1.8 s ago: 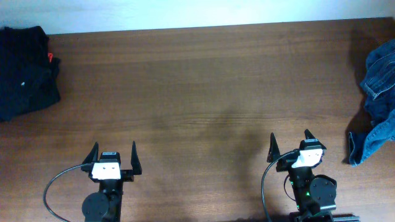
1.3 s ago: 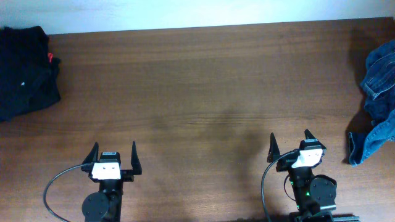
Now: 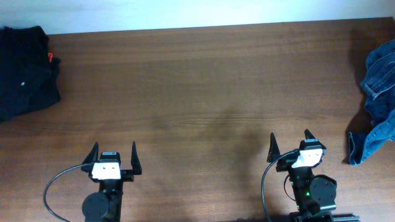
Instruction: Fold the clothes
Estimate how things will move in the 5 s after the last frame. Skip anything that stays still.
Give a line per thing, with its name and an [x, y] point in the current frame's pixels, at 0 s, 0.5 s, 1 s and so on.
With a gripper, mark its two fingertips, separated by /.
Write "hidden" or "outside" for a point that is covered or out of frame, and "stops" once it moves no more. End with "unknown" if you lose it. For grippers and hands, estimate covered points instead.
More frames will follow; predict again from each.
robot's right gripper: [273, 134]/[305, 131] [273, 134]/[305, 131] [273, 134]/[305, 131] [299, 127]/[336, 128] [343, 110]/[394, 110] [337, 101]/[379, 105] [367, 51]/outside outside outside outside outside

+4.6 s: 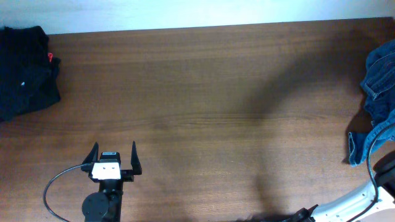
blue denim jeans: [381, 102] [381, 102] [381, 102] [380, 98] [361, 90] [303, 102] [275, 109] [250, 112] [237, 110] [233, 111] [226, 112]
robot's right gripper: outside outside outside outside [347, 13]/[347, 13] [231, 62]/[231, 61] [173, 100]/[173, 100] [136, 106]/[136, 106] [124, 90]/[124, 90] [114, 100]/[127, 75] [140, 96]/[160, 72]

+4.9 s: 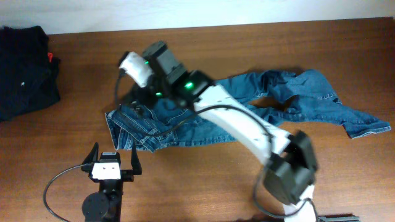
robot's left gripper: [98, 143]/[133, 143] [92, 144]/[127, 141] [106, 142]/[140, 145] [109, 137]/[143, 142] [142, 126]/[168, 128] [142, 123]/[168, 126] [154, 126]/[180, 133] [138, 136]/[167, 141] [139, 131]/[168, 141] [147, 130]/[167, 139] [153, 131]/[162, 136]
robot's right gripper: [123, 100]/[140, 76] [226, 77]/[256, 69] [266, 79]/[298, 80] [285, 82]/[318, 88] [306, 104]/[307, 104] [295, 109]/[295, 109] [287, 125]/[287, 125] [283, 131]/[284, 131] stops

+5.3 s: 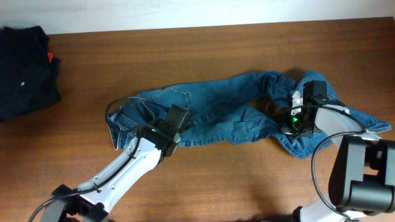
blue denim jeans: [233, 115] [230, 113] [224, 107] [220, 104] [219, 104] [218, 104] [218, 104] [218, 105] [216, 109] [211, 115] [209, 116]
robot's left gripper: [157, 132]/[157, 132] [151, 83]/[152, 83] [130, 61]/[132, 61] [102, 38]/[132, 41] [118, 54]/[150, 64] [123, 94]/[147, 94] [136, 120]/[148, 119] [133, 127]/[142, 126] [129, 139]/[136, 138] [107, 153]/[111, 151] [97, 131]/[104, 127]
robot's right gripper: [283, 130]/[283, 130] [283, 130]/[283, 130] [283, 130]/[283, 130] [283, 130]/[283, 130] [270, 123]/[287, 128] [272, 120]/[293, 126] [274, 122]/[295, 126] [271, 114]/[292, 115] stops

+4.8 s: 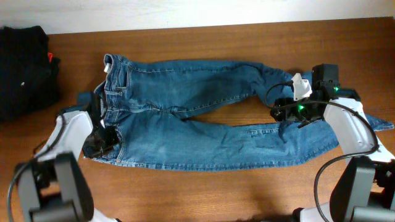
robot's left gripper: [106, 151]/[107, 150] [102, 107]/[112, 102] [123, 89]/[132, 87] [109, 95]/[119, 94] [94, 98]/[104, 97] [95, 99]/[106, 98] [96, 100]/[107, 99] [97, 101]/[109, 100] stops
robot's right gripper: [271, 113]/[292, 114] [271, 112]/[292, 114] [270, 111]/[293, 112] [270, 111]/[293, 112] [286, 93]/[313, 96] [299, 96]/[324, 102] [329, 88]/[349, 104] [330, 85]/[352, 97] [316, 91]/[334, 98] [324, 88]/[327, 89] [324, 81]/[341, 85]

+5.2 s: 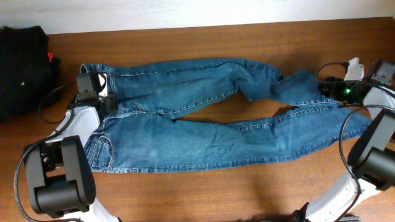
robot's right gripper: [318, 86]/[335, 91] [318, 90]/[318, 90] [320, 61]/[320, 61] [265, 79]/[266, 79] [249, 98]/[265, 91] [280, 72]/[298, 71] [262, 100]/[265, 100] [247, 111]/[251, 110] [279, 79]/[290, 80] [285, 102]/[285, 102] [271, 106]/[271, 106]

